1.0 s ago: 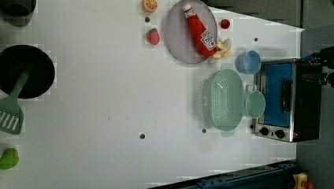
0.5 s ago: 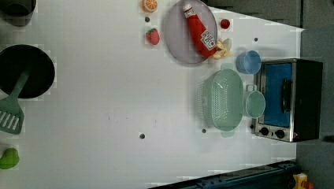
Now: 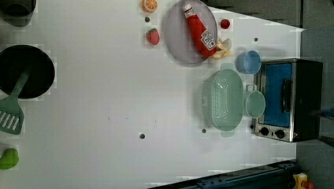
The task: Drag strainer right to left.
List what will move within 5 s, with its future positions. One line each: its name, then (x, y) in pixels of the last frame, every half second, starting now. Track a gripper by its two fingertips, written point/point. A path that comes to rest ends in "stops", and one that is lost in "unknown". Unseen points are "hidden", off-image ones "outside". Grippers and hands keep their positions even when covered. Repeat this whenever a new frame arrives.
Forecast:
green oval strainer: (222, 100) (222, 100) (222, 100) (221, 99) (219, 99) (212, 98) (197, 99) (185, 101) (174, 96) (155, 94) (142, 96)
black robot gripper: (310, 113)/(317, 137) (233, 113)/(241, 136) (219, 95)/(224, 116) (212, 91)/(215, 112) (208, 90)/(210, 112) (200, 91)/(201, 114) (183, 92)/(184, 116) (170, 93)/(171, 118) (157, 84)/(158, 110) (135, 84)/(137, 111) (120, 86)/(123, 113)

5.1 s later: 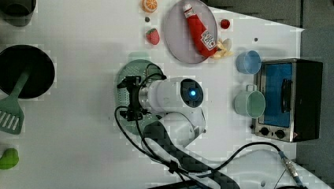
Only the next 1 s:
green oval strainer: (139, 97) (131, 99) (131, 99)
black robot gripper: (117, 86)/(120, 113) (110, 86)/(111, 114) (121, 98)/(127, 124)

